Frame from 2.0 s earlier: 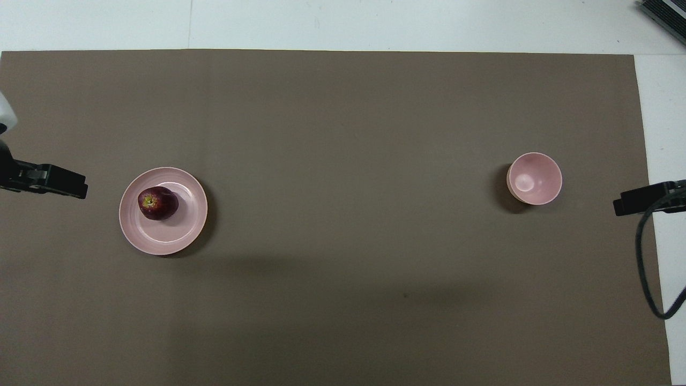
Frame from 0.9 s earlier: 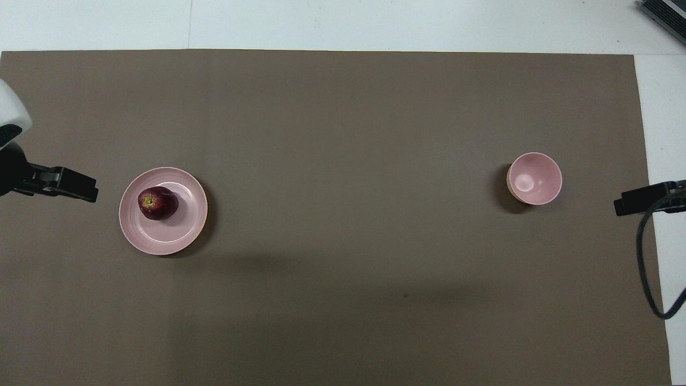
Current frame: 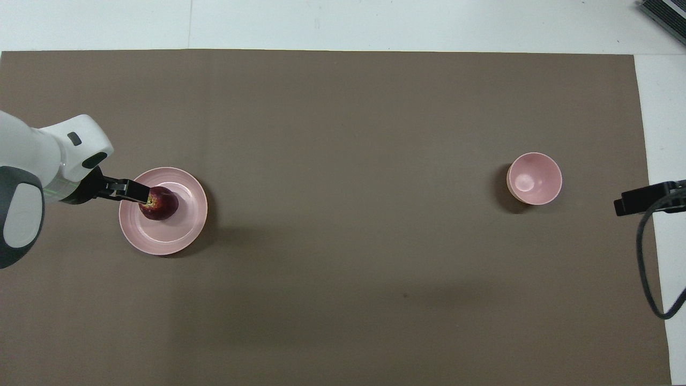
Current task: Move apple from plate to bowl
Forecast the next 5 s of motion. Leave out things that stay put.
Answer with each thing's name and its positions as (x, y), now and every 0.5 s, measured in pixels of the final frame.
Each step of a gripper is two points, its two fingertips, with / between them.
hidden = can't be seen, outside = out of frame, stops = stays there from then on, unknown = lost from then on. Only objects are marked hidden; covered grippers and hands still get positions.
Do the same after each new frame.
red apple: (158, 203) (158, 203) (158, 203) (158, 203) (155, 176) (181, 156) (214, 159) (253, 177) (304, 195) (346, 218) (381, 225)
robot's left gripper: (142, 197)/(94, 192) (165, 197)/(123, 193) (177, 202)/(138, 198) (175, 203)/(143, 199) (172, 177)/(137, 171) (204, 155)/(169, 147) (234, 157)/(201, 156) (275, 169)/(240, 181) (323, 179)/(292, 206) (367, 202)/(336, 237) (401, 203)/(375, 247)
robot's right gripper: (684, 203)/(621, 208) (683, 204)/(621, 209) (676, 209)/(615, 214) (667, 212)/(607, 218) (644, 214)/(591, 219) (598, 222)/(556, 227) (557, 230)/(531, 238) (531, 238)/(513, 246) (513, 253)/(499, 262) (496, 260)/(486, 267) (488, 269)/(485, 258)

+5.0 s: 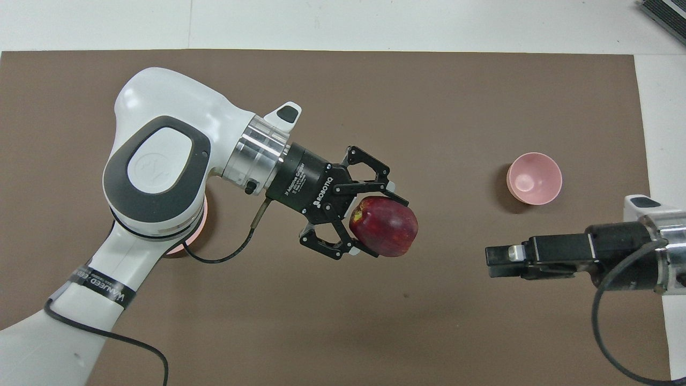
red apple: (384, 225) (398, 229) (422, 236) (449, 249) (475, 266) (479, 267) (482, 268) (482, 268) (487, 267) (513, 255) (538, 228)
robot's left gripper: (403, 204)/(377, 249) (418, 207)/(395, 256) (449, 209)/(428, 261) (471, 222)/(450, 274) (495, 242)/(473, 295) (503, 246)/(481, 299) (502, 243)/(480, 296) (501, 244)/(480, 296) (494, 239)/(467, 300) (451, 238)/(420, 286) (381, 202)/(349, 242)
robot's right gripper: (488, 269)/(485, 257) (485, 269)/(486, 248) (459, 263)/(454, 241) (461, 262)/(457, 239) (463, 262)/(458, 240) (471, 272)/(468, 251) (471, 280)/(468, 260) (471, 280)/(465, 263) (480, 278)/(467, 264) (521, 266)/(493, 259) (552, 230)/(517, 233)

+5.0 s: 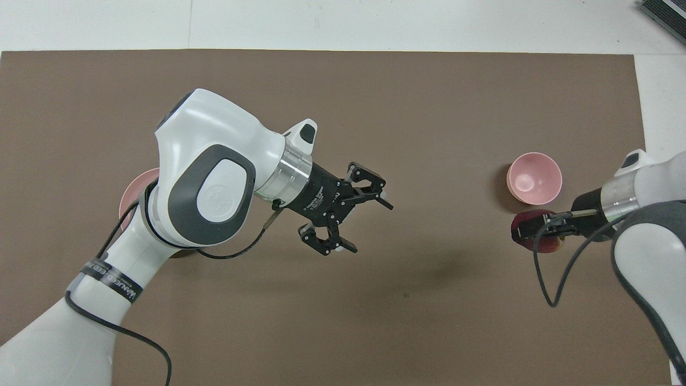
red apple: (537, 231) (549, 199) (556, 177) (544, 170) (543, 170) (540, 172) (537, 174) stops
robot's left gripper: (387, 206)/(355, 245) (326, 183)/(290, 211) (292, 155)/(256, 182) (253, 145)/(212, 166) (148, 139)/(101, 144) (83, 156)/(24, 151) (74, 189)/(14, 184) (70, 189)/(9, 185) stops
robot's right gripper: (550, 234)/(516, 236) (576, 190)/(536, 202) (582, 171)/(546, 192) (566, 155)/(534, 177) (567, 162)/(536, 182) (562, 163)/(532, 183) (559, 167)/(529, 187) (554, 170)/(525, 189) (553, 172)/(524, 190) (557, 169)/(523, 190) (558, 168)/(521, 187)

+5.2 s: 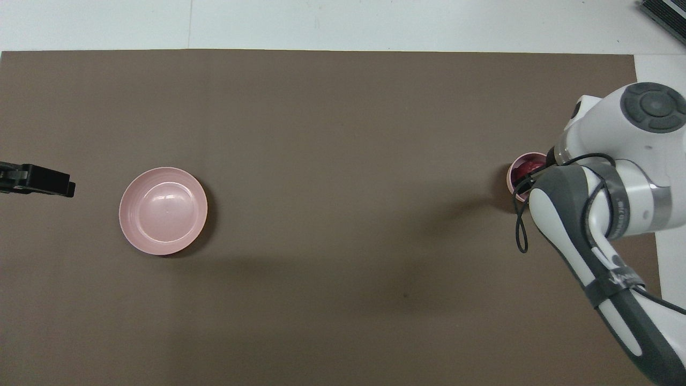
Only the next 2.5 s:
robot's left gripper: (67, 189)/(6, 186) (67, 189)/(6, 186) (67, 189)/(6, 186) (67, 189)/(6, 186) (59, 199)/outside (56, 200)/outside
robot's right gripper: (565, 171)/(525, 188) (582, 187)/(535, 194) (637, 207)/(582, 215) (660, 213)/(600, 222) (676, 215)/(614, 223) outside/(624, 227)

